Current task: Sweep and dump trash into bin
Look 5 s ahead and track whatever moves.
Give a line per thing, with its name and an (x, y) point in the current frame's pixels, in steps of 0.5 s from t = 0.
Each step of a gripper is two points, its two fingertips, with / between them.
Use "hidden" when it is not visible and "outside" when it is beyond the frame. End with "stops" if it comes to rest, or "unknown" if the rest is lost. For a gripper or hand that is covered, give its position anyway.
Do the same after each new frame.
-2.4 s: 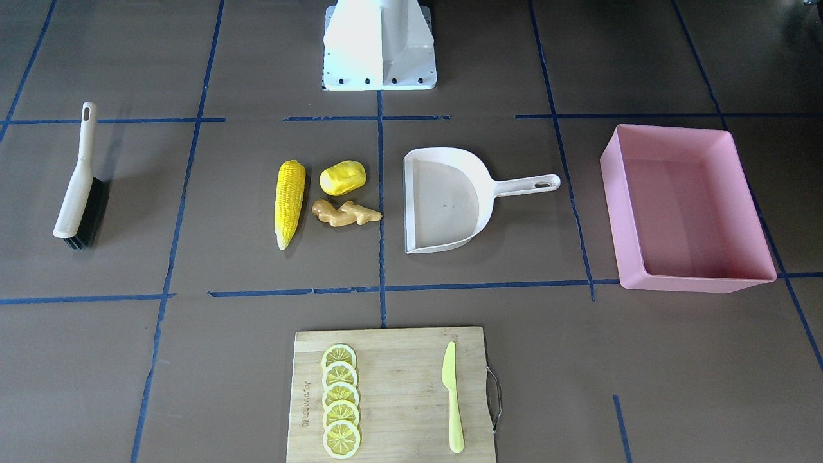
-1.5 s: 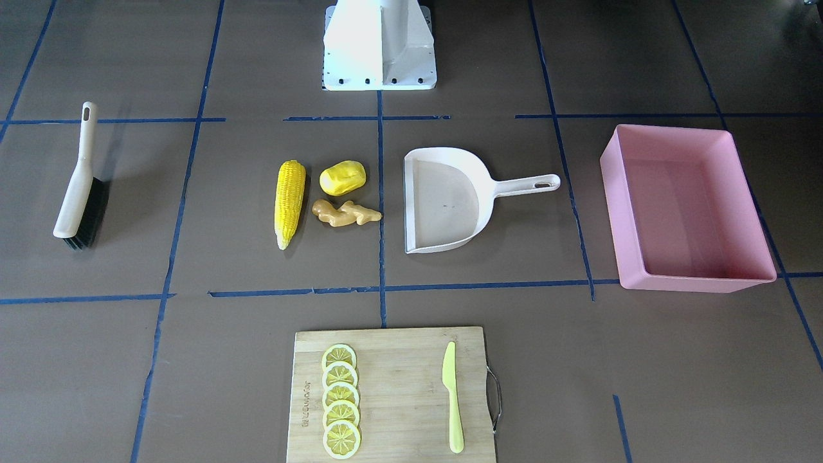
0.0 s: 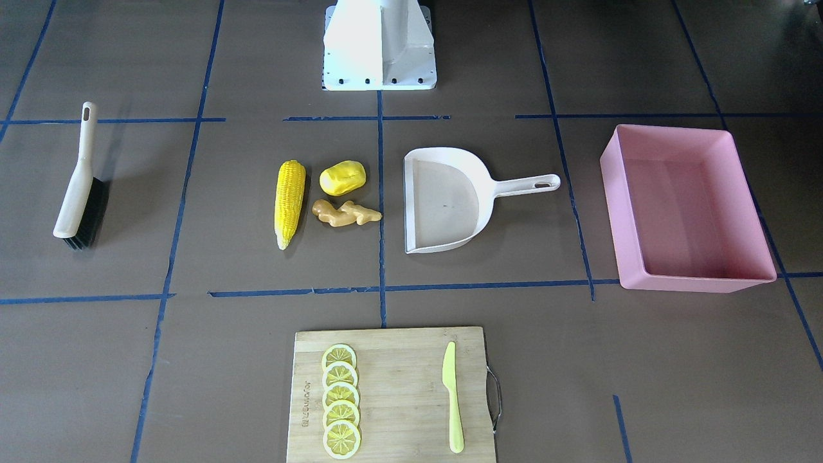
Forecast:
robot's left gripper: outside/(810, 196) (786, 207)/(733, 173) (711, 200)/(668, 162) (675, 189)/(637, 149) (669, 189)/(630, 148) (660, 188)/(623, 148) (660, 189)/(624, 148) (662, 190)/(626, 149) (662, 190)/(627, 149) (657, 189)/(624, 147) (611, 188)/(588, 145)
robot's right gripper: outside outside outside (6, 145)/outside (76, 138)/(30, 138) (104, 145)/(59, 144) (115, 146)/(74, 146) (112, 150)/(86, 150) (106, 151)/(93, 151) (109, 147)/(96, 147) (110, 140)/(97, 141)

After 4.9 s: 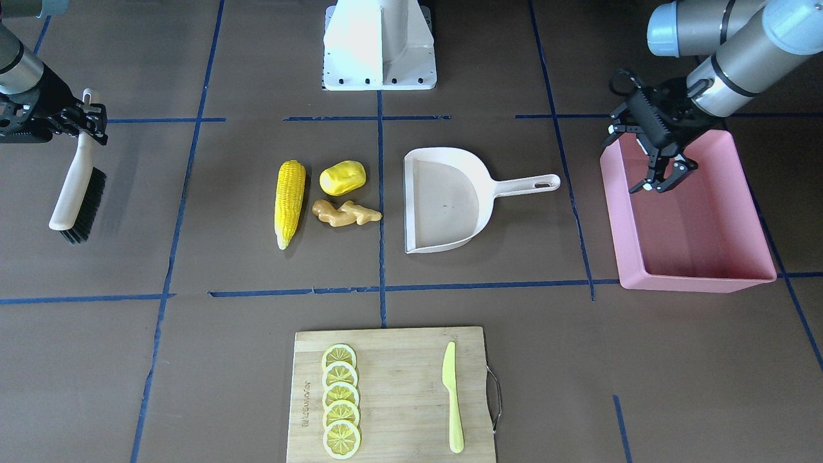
white brush with black bristles: (78, 184) (91, 185) (104, 186) (112, 186) (114, 186) (116, 185) (118, 185) (121, 185) (160, 182) (187, 182) (212, 184)
robot's left gripper: (631, 192)/(605, 149) (548, 174)/(535, 132) (517, 181)/(510, 141) (519, 198)/(513, 159) (521, 206)/(514, 167) (521, 205)/(515, 166) (523, 204)/(518, 174) (527, 207)/(524, 194) (526, 210)/(523, 198) (518, 199)/(515, 185) (510, 184)/(507, 171)
robot's right gripper: (108, 141)/(96, 141) (116, 143)/(104, 143) (132, 142)/(119, 142) (144, 139)/(130, 138) (145, 138)/(131, 138) (146, 138)/(132, 138) (147, 138)/(133, 138) (151, 139)/(138, 138) (181, 135)/(167, 135) (206, 133)/(192, 133) (227, 137)/(214, 138)

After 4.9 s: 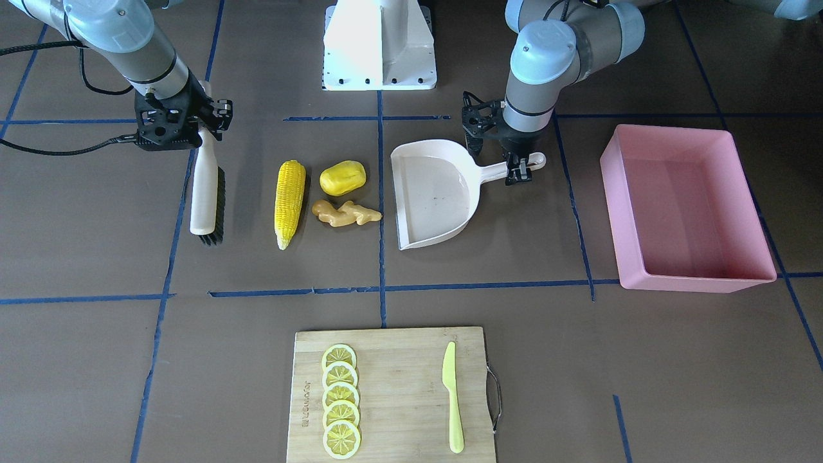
white brush with black bristles: (206, 183) (232, 186) (258, 190) (287, 190) (317, 186) (345, 183) (372, 180) (394, 176) (402, 174) (399, 176) (391, 176)
yellow corn cob: (289, 202) (292, 202) (294, 202) (310, 201) (339, 200) (366, 196) (391, 192) (413, 188) (423, 184) (419, 184) (414, 183)
yellow oval toy vegetable: (342, 177) (342, 177) (342, 177) (351, 176) (369, 174) (391, 168) (416, 161) (436, 155) (448, 152) (451, 167) (451, 174)
ginger root: (346, 213) (346, 213) (346, 213) (357, 215) (378, 217) (398, 211) (418, 203) (435, 195) (443, 188) (439, 189) (435, 188)
robot's right gripper: (222, 136)/(209, 137) (250, 144)/(237, 145) (269, 148)/(257, 149) (298, 151)/(287, 151) (324, 146)/(312, 147) (351, 138)/(339, 139) (375, 138)/(363, 139) (398, 132)/(387, 133) stops

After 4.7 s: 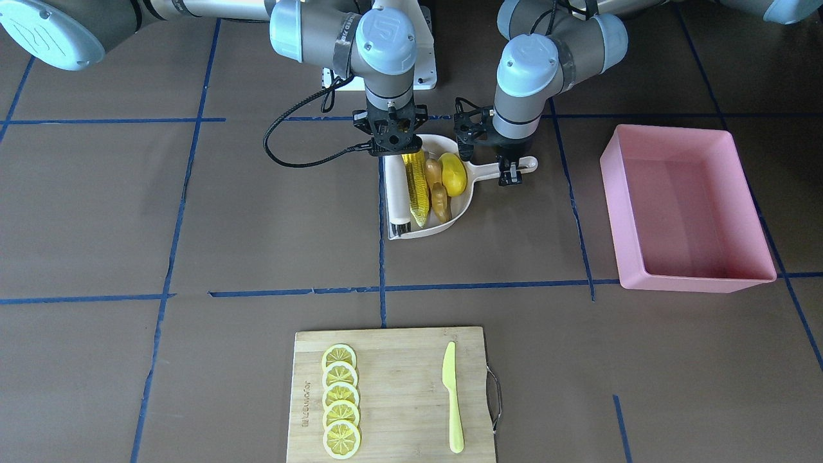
white brush with black bristles: (397, 177) (385, 175) (362, 174) (327, 175) (290, 177) (256, 180) (232, 185) (215, 190) (196, 196) (166, 198) (123, 194)
white dustpan: (435, 185) (431, 183) (427, 182) (425, 179) (424, 176) (428, 170) (446, 157) (479, 134) (520, 117) (578, 114) (652, 132)
yellow corn cob: (417, 184) (411, 182) (406, 179) (404, 177) (402, 174) (406, 169) (426, 156) (455, 132) (495, 114) (552, 112) (625, 129)
yellow oval toy vegetable: (453, 174) (449, 174) (445, 173) (444, 171) (444, 169) (449, 163) (469, 147) (501, 123) (544, 106) (603, 104) (676, 122)
ginger root: (437, 189) (434, 188) (429, 187) (428, 186) (428, 185) (434, 180) (456, 165) (487, 141) (529, 124) (588, 122) (664, 141)
robot's left gripper: (505, 186)/(503, 173) (503, 186)/(501, 173) (498, 187)/(496, 174) (488, 186)/(487, 172) (489, 183)/(488, 169) (498, 187)/(496, 172) (526, 168)/(523, 152) (565, 133)/(560, 117) (619, 113)/(614, 97) (677, 118)/(671, 101) (742, 141)/(735, 124)
robot's right gripper: (400, 135)/(388, 136) (391, 132)/(379, 133) (371, 131)/(358, 132) (354, 132)/(341, 134) (320, 132)/(307, 133) (276, 132)/(262, 132) (257, 137)/(244, 137) (241, 144)/(227, 143) (221, 149)/(207, 148) (191, 150)/(176, 150) (142, 144)/(127, 145)

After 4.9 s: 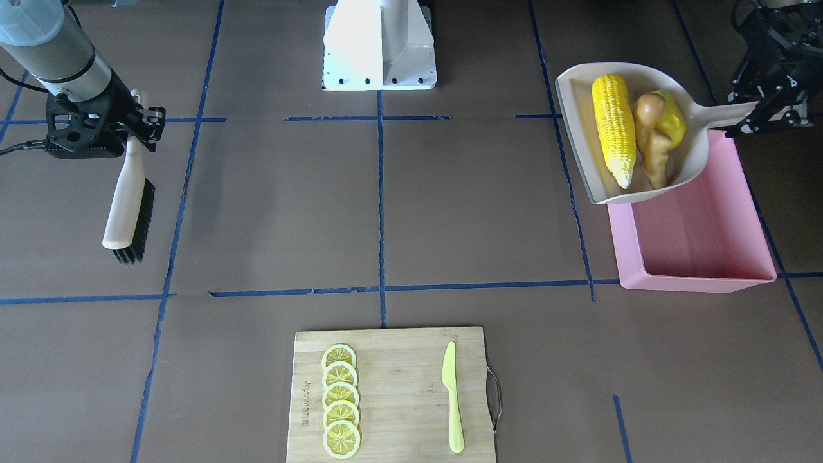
white brush with black bristles: (130, 195) (104, 189) (78, 183) (64, 180) (63, 179) (62, 179) (62, 179) (62, 179) (62, 179) (59, 179) (54, 180)
white dustpan: (640, 130) (685, 138) (730, 145) (762, 153) (781, 162) (801, 170) (809, 175) (813, 180) (817, 184) (810, 189) (798, 195)
yellow corn cob: (615, 127) (658, 135) (701, 143) (711, 159) (688, 185) (665, 211) (653, 221) (646, 224) (638, 227) stops
yellow oval toy vegetable: (666, 121) (706, 127) (746, 133) (776, 139) (795, 145) (814, 150) (783, 164) (732, 181) (682, 198) (665, 205) (668, 205)
ginger root: (653, 139) (697, 146) (741, 153) (768, 162) (776, 172) (783, 182) (761, 204) (727, 231) (693, 258) (680, 268) (680, 268)
robot's left gripper: (723, 133)/(716, 116) (786, 154)/(778, 137) (822, 153)/(814, 137) outside outside outside outside outside outside outside outside
robot's right gripper: (156, 147)/(142, 148) (114, 134)/(99, 134) (88, 132)/(73, 133) (86, 132)/(71, 133) (86, 132)/(71, 133) (84, 131)/(69, 132) (84, 131)/(69, 131) (84, 130)/(69, 131) (84, 131)/(69, 131) (81, 130)/(66, 131) (74, 134)/(60, 135)

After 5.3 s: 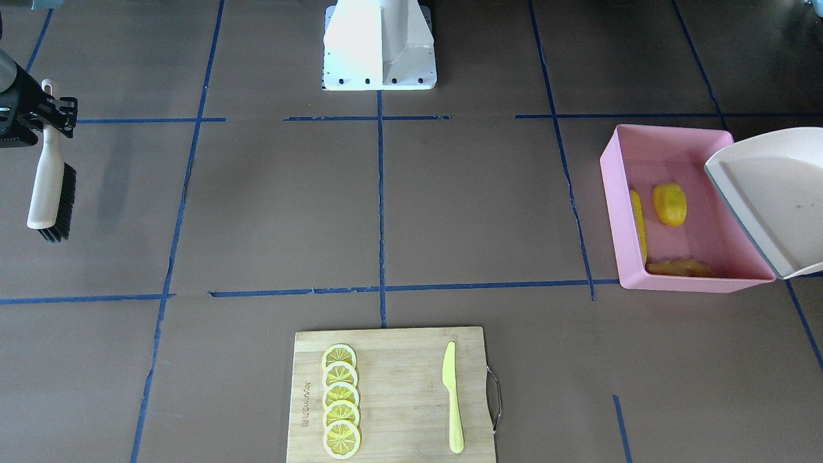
white brush with black bristles: (51, 180) (51, 184) (50, 188) (53, 191) (71, 188) (85, 185) stops
white dustpan: (791, 198) (726, 196) (662, 194) (607, 193) (591, 191) (572, 189) (545, 185) (518, 180) (490, 178) (461, 187) (453, 196)
robot's left gripper: outside outside (752, 175)/(739, 159) (701, 175)/(690, 159) (680, 175)/(670, 159) (666, 174)/(658, 159) (633, 170)/(626, 155) (593, 169)/(588, 155) (553, 180)/(548, 167) (526, 191)/(523, 178) (523, 194)/(520, 180)
robot's right gripper: (72, 133)/(58, 134) (69, 143)/(55, 144) (71, 148)/(58, 148) (82, 148)/(69, 148) (95, 152)/(79, 152) (106, 150)/(66, 151) (105, 149)/(58, 152) (85, 160)/(37, 162) (78, 165)/(28, 166) stops

